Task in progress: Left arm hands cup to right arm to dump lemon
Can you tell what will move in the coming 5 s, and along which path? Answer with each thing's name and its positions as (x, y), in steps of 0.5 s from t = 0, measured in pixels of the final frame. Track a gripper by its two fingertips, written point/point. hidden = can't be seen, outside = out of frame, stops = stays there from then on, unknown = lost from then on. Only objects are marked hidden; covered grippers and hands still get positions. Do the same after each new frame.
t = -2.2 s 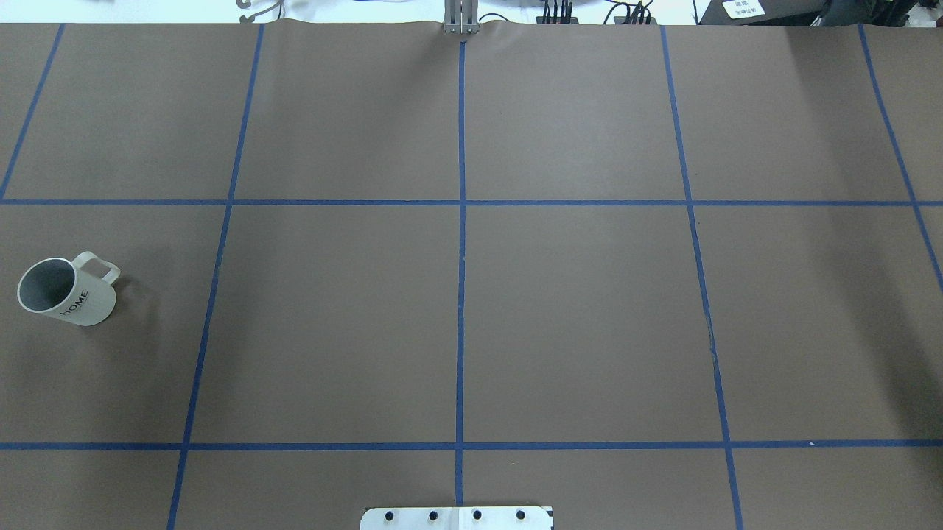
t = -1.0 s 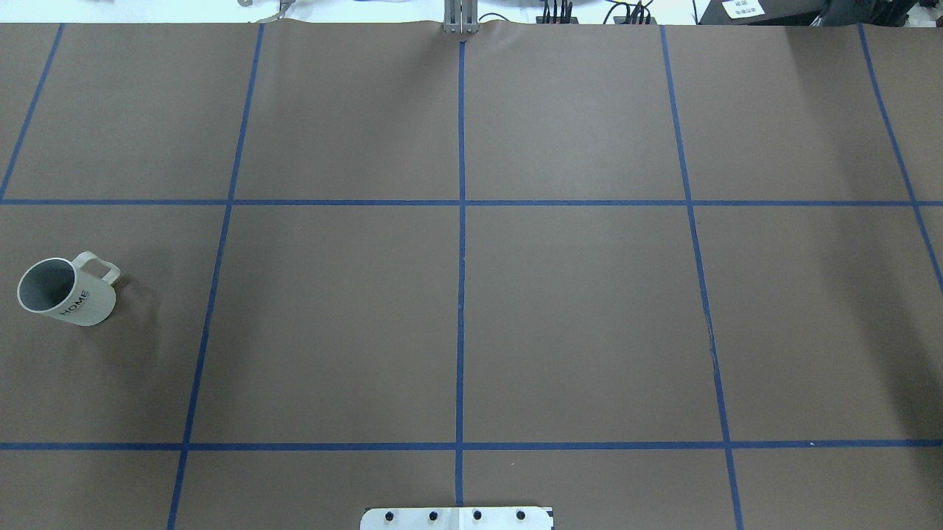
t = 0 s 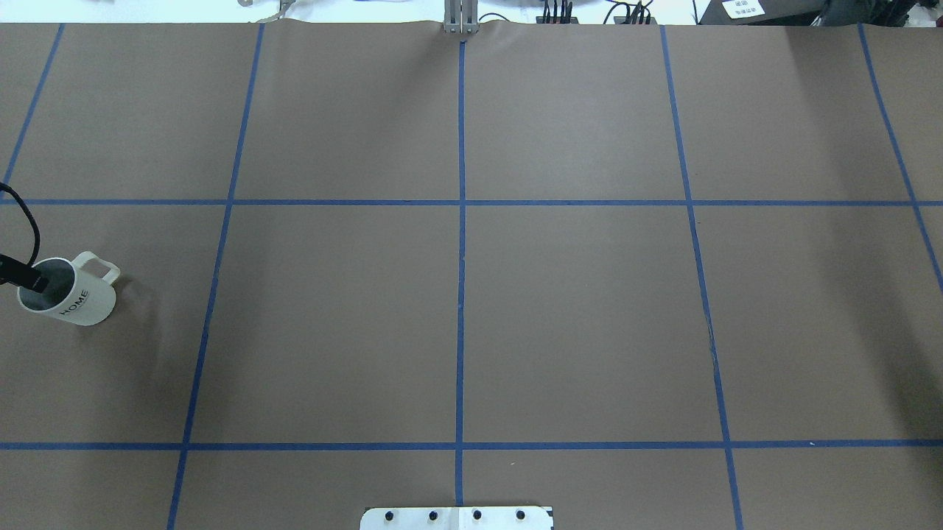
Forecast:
white mug: (69, 290) (72, 290) (108, 271) (204, 229) (338, 176) (404, 161) (462, 150) (496, 149) (499, 160) (502, 170) (508, 180)
yellow-green lemon: hidden hidden hidden hidden hidden hidden hidden (495, 155) (497, 165) (500, 175) (505, 186)
robot's left gripper: outside/(44, 287) (25, 287)/(47, 290) (67, 285)/(69, 285) (160, 223)/(162, 222) (309, 190)/(311, 189) (408, 169)/(410, 168) (466, 158)/(468, 156) (473, 155)/(475, 154) (475, 166)/(476, 165) (481, 179)/(483, 178) (486, 191)/(488, 190)
robot's right gripper: outside outside outside outside (810, 213)/(854, 203) (667, 180)/(715, 181) (559, 200)/(611, 195) (496, 226)/(552, 218) (491, 223)/(547, 215) stops

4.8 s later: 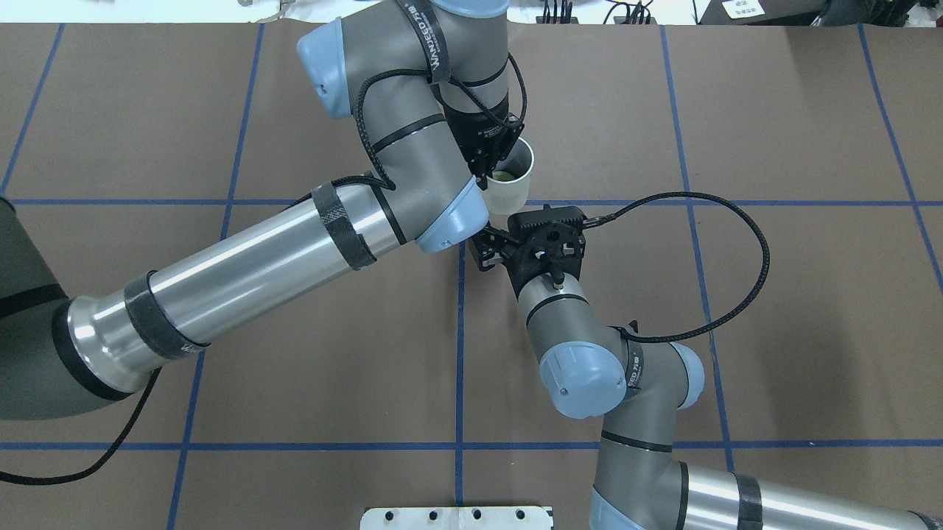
white mug: (505, 175) (512, 186) (518, 192) (523, 199) (525, 203) (526, 205) (527, 206) (528, 206) (536, 195) (618, 180) (764, 171)
yellow-green lemon: (502, 181) (509, 193) (514, 200) (519, 206) (521, 210) (522, 212) hidden (522, 213) (530, 208) hidden hidden
robot's left gripper: (484, 184)/(485, 183) (489, 197)/(491, 196) (495, 205)/(497, 203) (498, 210)/(500, 208) (500, 213)/(501, 211) (501, 217)/(503, 216) (504, 218)/(506, 217) (503, 223)/(512, 217) (484, 190)/(534, 156) (460, 147)/(517, 106) (441, 141)/(498, 102)
robot's right gripper: (487, 217)/(544, 210) (490, 216)/(547, 209) (491, 217)/(548, 210) (492, 218)/(548, 211) (492, 218)/(548, 211) (493, 215)/(546, 208) (496, 214)/(548, 208) (497, 213)/(547, 207) (499, 212)/(549, 206) (571, 182)/(621, 177) (734, 147)/(783, 145)

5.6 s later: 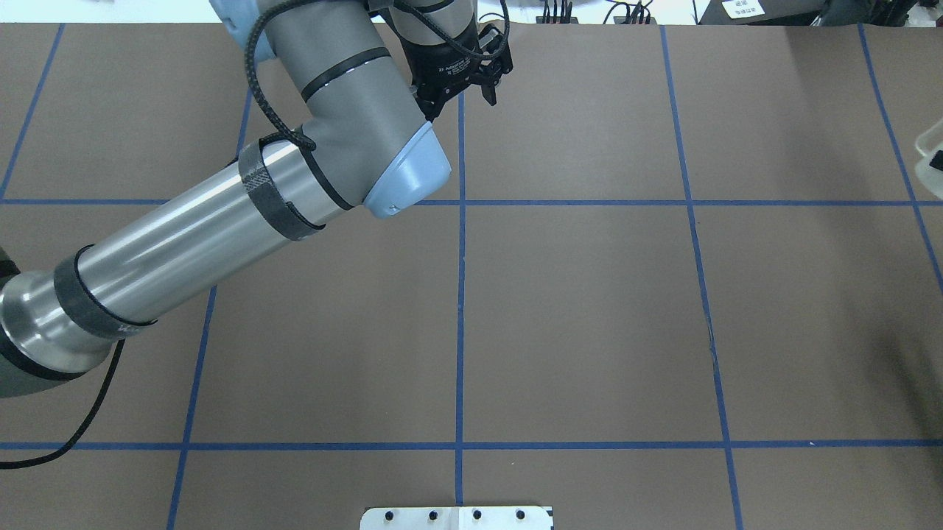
robot's left gripper: (432, 139)/(488, 103) (433, 141)/(489, 105) (434, 142)/(489, 106) (434, 142)/(489, 106) (432, 138)/(488, 102) (427, 122)/(483, 85) (431, 114)/(489, 75) (431, 110)/(489, 70) (423, 96)/(482, 55) (424, 97)/(483, 56) (423, 103)/(481, 63)
robot's right gripper: (942, 159)/outside outside outside outside outside outside outside outside outside outside outside

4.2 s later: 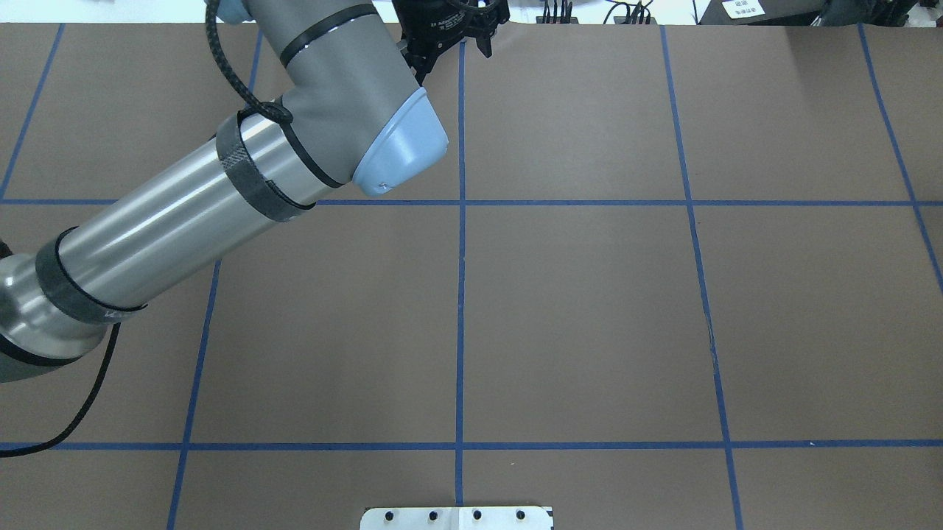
white mug: hidden hidden hidden (875, 79) (730, 79) (610, 96) (552, 136) (537, 158) (531, 162) (523, 166) (524, 166)
robot's left gripper: (424, 95)/(482, 54) (424, 99)/(483, 59) (422, 105)/(480, 66) (419, 110)/(476, 71) (438, 124)/(495, 86) (449, 117)/(502, 80) (458, 107)/(510, 71) (457, 126)/(506, 94) (470, 161)/(515, 136) (484, 173)/(523, 152) (485, 175)/(522, 155)
robot's right gripper: outside outside outside (874, 50)/(857, 100) (696, 37)/(707, 77) (570, 90)/(604, 117) (516, 154)/(563, 162) (506, 174)/(556, 174) (498, 173)/(549, 170) stops

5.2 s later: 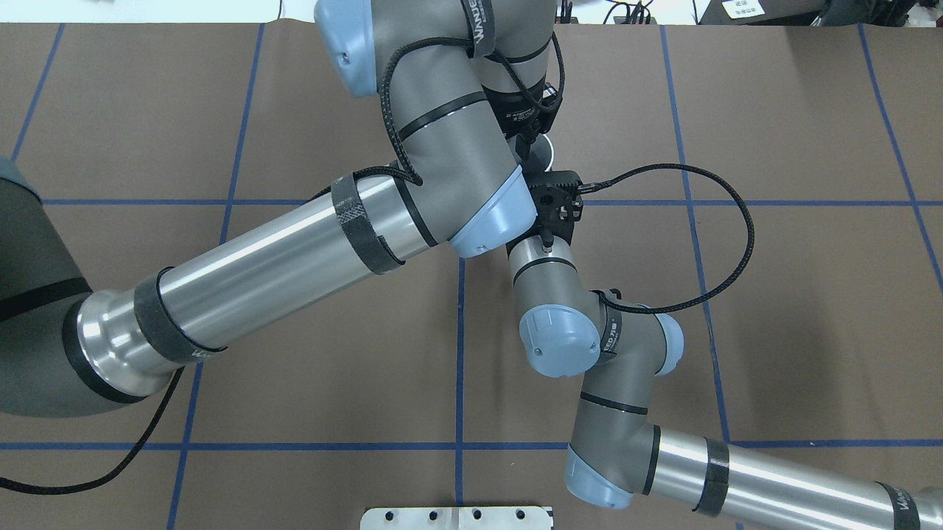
white mug: (525, 166) (526, 166) (526, 166) (526, 164) (516, 153) (495, 130) (442, 124) (300, 164) (187, 204) (132, 246) (85, 282)
robot's left gripper: (485, 176)/(521, 156) (486, 177)/(518, 159) (488, 177)/(515, 162) (500, 170)/(505, 168) (504, 162)/(507, 161) (502, 124)/(505, 123) (408, 136)/(411, 135) (256, 180)/(259, 180) (126, 205)/(129, 205) (57, 258)/(60, 258) (42, 276)/(47, 276)
robot's right gripper: (493, 172)/(544, 170) (492, 171)/(544, 169) (492, 169)/(544, 167) (491, 169)/(543, 167) (488, 183)/(546, 180) (494, 214)/(550, 209) (527, 184)/(581, 179) (616, 136)/(670, 128) (747, 80)/(802, 67) (826, 76)/(881, 64) (832, 81)/(887, 70)

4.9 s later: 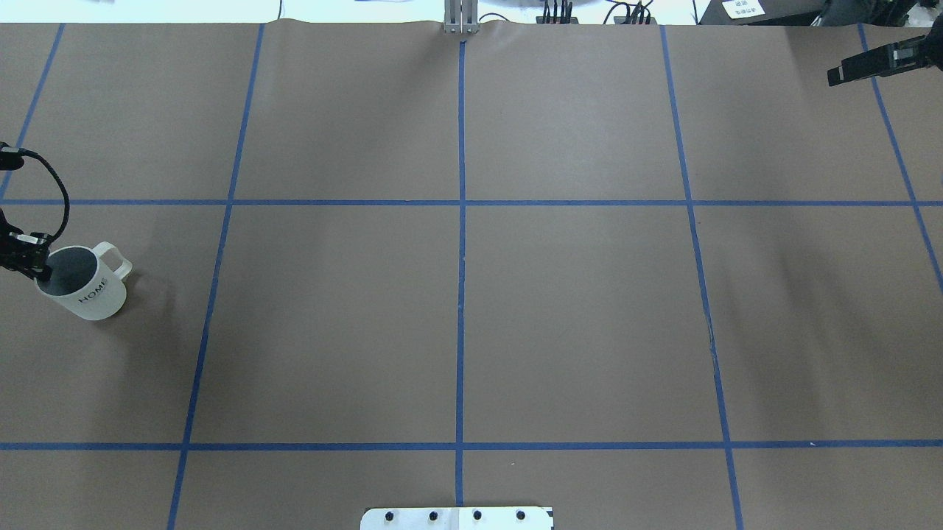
robot's left gripper: (44, 276)/(47, 276) outside/(23, 236) outside outside outside outside outside outside outside outside outside
robot's right gripper: (832, 80)/(887, 69) (870, 83)/(924, 73) outside outside outside outside outside outside outside outside outside

